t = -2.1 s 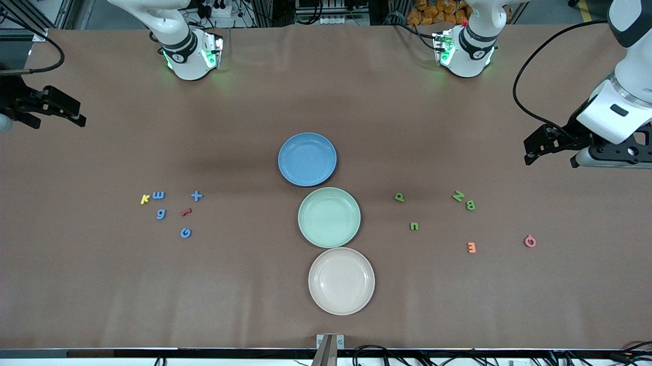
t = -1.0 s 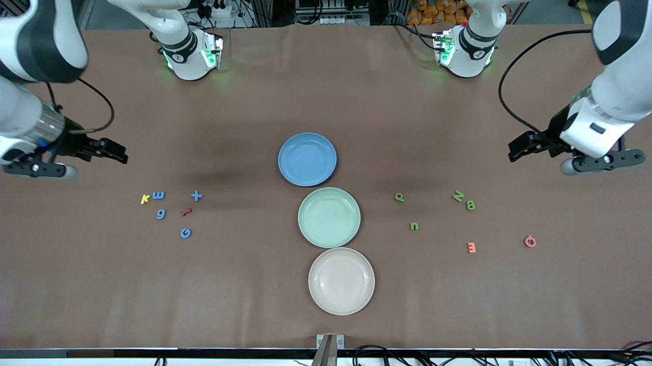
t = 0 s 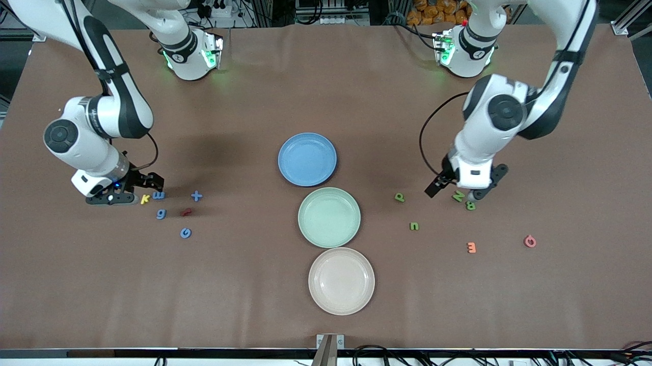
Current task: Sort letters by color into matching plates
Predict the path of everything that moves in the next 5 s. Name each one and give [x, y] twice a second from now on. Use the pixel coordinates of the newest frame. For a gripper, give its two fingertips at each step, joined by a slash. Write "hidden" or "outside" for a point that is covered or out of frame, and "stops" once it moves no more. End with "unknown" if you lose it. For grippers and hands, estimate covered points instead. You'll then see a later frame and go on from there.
robot's left gripper: [429, 195]/[448, 176] [412, 204]/[421, 181] [400, 209]/[407, 185] [399, 212]/[407, 189] [394, 210]/[404, 187] [393, 209]/[402, 188] [394, 205]/[397, 198] [393, 217]/[396, 210] [367, 222]/[370, 215] [320, 205]/[324, 200] [322, 213]/[330, 204]
robot's right gripper: [134, 191]/[160, 189] [144, 196]/[168, 194] [146, 195]/[168, 194] [150, 195]/[171, 194] [151, 195]/[170, 194] [153, 196]/[169, 195] [155, 196]/[165, 196] [154, 197]/[164, 196] [178, 194]/[190, 195] [215, 185]/[226, 187] [259, 171]/[269, 174]

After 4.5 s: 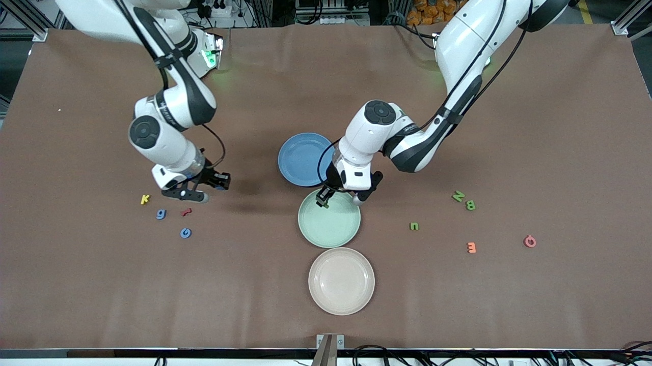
green letter U: [414, 226] [414, 226] [414, 226] hidden hidden hidden hidden hidden hidden hidden [343, 217]
robot's left gripper: [320, 205]/[324, 200] [322, 213]/[331, 204] [351, 233]/[365, 214] [380, 238]/[400, 223] [406, 233]/[433, 229] [404, 228]/[431, 229] [402, 225]/[428, 226] [403, 224]/[411, 223] [402, 225]/[409, 224] [388, 229]/[395, 227] [347, 221]/[354, 218]
robot's right gripper: [215, 185]/[226, 187] [259, 171]/[270, 173] [291, 159]/[302, 162] [289, 157]/[308, 163] [236, 183]/[260, 191] [166, 197]/[184, 211] [155, 199]/[167, 214] [168, 199]/[179, 212] [184, 197]/[195, 209] [189, 193]/[199, 204] [193, 194]/[198, 200]

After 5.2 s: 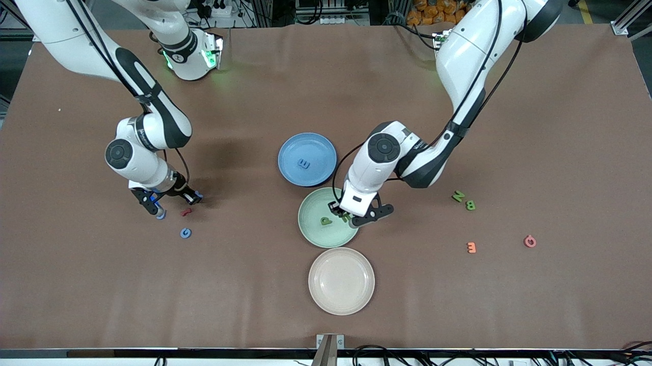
blue letter X: [197, 195] [202, 196] [224, 196] [254, 189] [290, 169] [308, 158] stops
robot's left gripper: [339, 215]/[346, 212] [335, 213]/[353, 208] [373, 221]/[399, 212] [429, 222]/[456, 213] [450, 208]/[473, 197] [453, 207]/[469, 189] [454, 206]/[468, 186] [452, 209]/[465, 190] [452, 208]/[464, 191] [454, 206]/[460, 198] [435, 218]/[440, 211]
robot's right gripper: [193, 194]/[198, 200] [195, 196]/[201, 201] [216, 197]/[221, 204] [249, 186]/[255, 193] [291, 165]/[296, 171] [306, 151]/[312, 157] [295, 152]/[306, 163] [261, 174]/[271, 184] [202, 200]/[214, 208] [151, 210]/[165, 214] [139, 215]/[154, 216]

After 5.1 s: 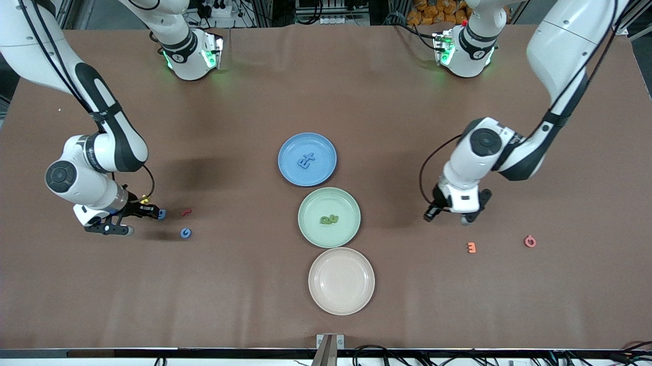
blue lowercase g: [161, 213] [161, 213] [161, 213] [159, 214] [173, 208] [211, 194] [249, 183] [272, 177] [295, 171] [306, 171] [306, 173]
green letter B: hidden [470, 205] [470, 205] [470, 205] [470, 205] [470, 205] hidden hidden [470, 205] [472, 208] [464, 218]
robot's left gripper: [428, 220]/[433, 213] [360, 221]/[365, 214] [333, 220]/[339, 214] [344, 232]/[360, 215] [396, 248]/[412, 228] [435, 235]/[456, 220] [464, 216]/[488, 208] [456, 207]/[480, 200] [456, 205]/[480, 200] [468, 208]/[475, 207] [463, 219]/[471, 217]
robot's right gripper: [141, 215]/[156, 216] [148, 213]/[163, 214] [153, 212]/[167, 214] [157, 213]/[164, 214] [164, 208]/[171, 209] [211, 191]/[218, 192] [254, 175]/[261, 177] [290, 157]/[297, 159] [300, 156]/[307, 159] [296, 159]/[307, 164] [285, 164]/[308, 173]

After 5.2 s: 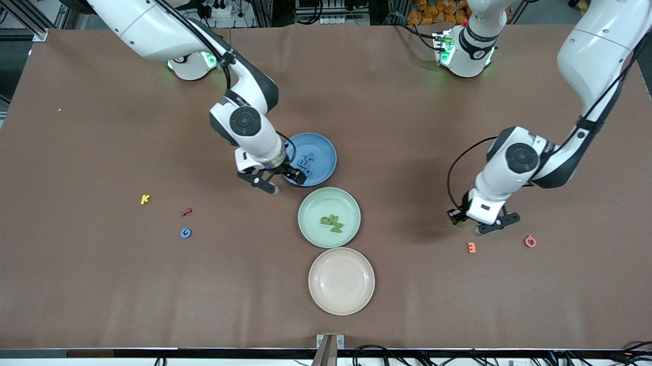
blue capital G: [185, 233] [185, 233] [185, 233] [185, 233] [185, 233] [185, 233] [186, 234] [206, 228] [242, 211] [290, 186] [313, 169]
green letter B: [461, 222] [396, 218] [373, 217] [351, 217] [343, 217] stops
robot's left gripper: [455, 223]/[462, 220] [388, 219]/[395, 216] [338, 212]/[344, 208] [355, 231]/[373, 219] [430, 230]/[456, 216] [447, 207]/[476, 196] [466, 179]/[496, 174] [496, 166]/[529, 160] [547, 156]/[584, 146] [533, 146]/[574, 141] [538, 140]/[581, 137]
robot's right gripper: [277, 170]/[300, 181] [233, 189]/[255, 204] [163, 218]/[188, 227] [168, 232]/[192, 237] [174, 230]/[194, 233] [177, 230]/[193, 232] [182, 231]/[191, 232] [203, 227]/[212, 228] [235, 207]/[245, 209] [282, 182]/[291, 184] [306, 162]/[315, 164]

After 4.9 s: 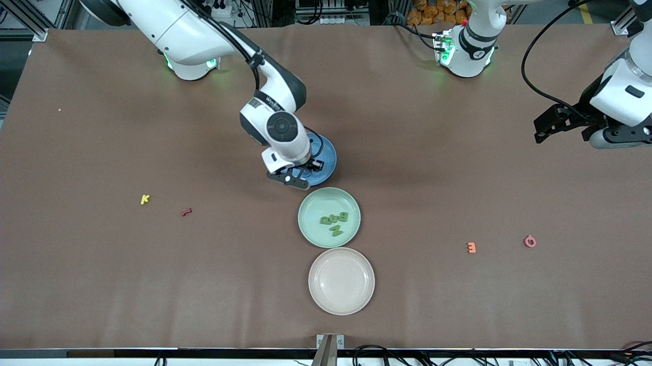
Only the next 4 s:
robot's right gripper: [302, 166]/[311, 168] [304, 158]/[313, 161] [292, 159]/[313, 166] [253, 171]/[280, 177] [203, 172]/[235, 178] [120, 161]/[154, 164] [48, 155]/[87, 153] [34, 141]/[78, 136] [49, 133]/[92, 127]

